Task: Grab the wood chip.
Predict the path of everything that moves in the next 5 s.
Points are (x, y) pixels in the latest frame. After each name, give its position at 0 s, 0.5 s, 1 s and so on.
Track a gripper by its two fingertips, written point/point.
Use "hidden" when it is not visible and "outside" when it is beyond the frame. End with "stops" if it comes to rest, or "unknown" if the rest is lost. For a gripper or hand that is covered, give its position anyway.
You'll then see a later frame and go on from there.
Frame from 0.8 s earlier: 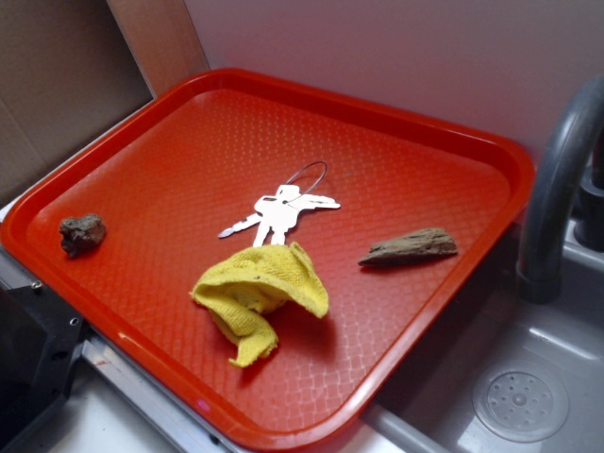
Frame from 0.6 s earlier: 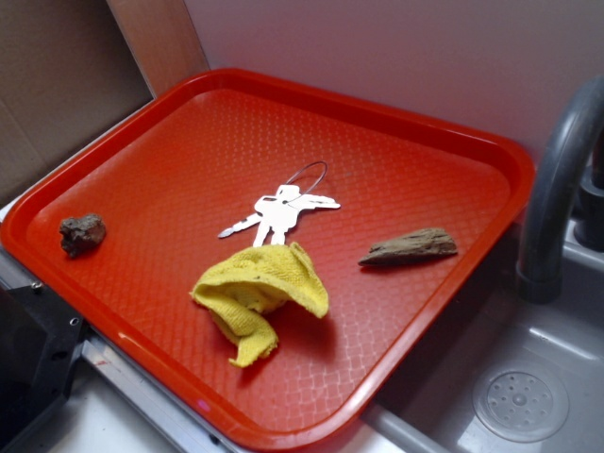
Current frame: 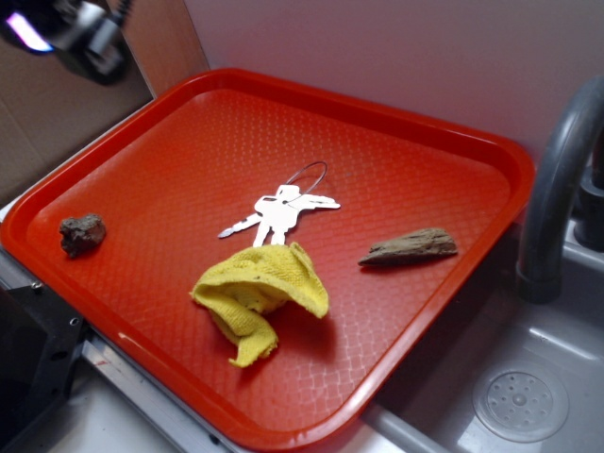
brown wood chip: (412, 247) (412, 247) (412, 247) (412, 247) (414, 244) (416, 240) (363, 199) (225, 103) (124, 27) (130, 8) (155, 7)
yellow cloth: (259, 294) (259, 294) (259, 294) (259, 294) (260, 295) (262, 295) (260, 292) (253, 284) (249, 278) stops
robot's right gripper: (65, 36)/(117, 57) (261, 150)/(304, 193) (271, 172)/(307, 219) (317, 199)/(355, 258) (383, 233)/(418, 296) (430, 228)/(460, 274) (379, 228)/(400, 257) (227, 109)/(256, 120) (118, 15)/(155, 17) outside outside/(199, 2)

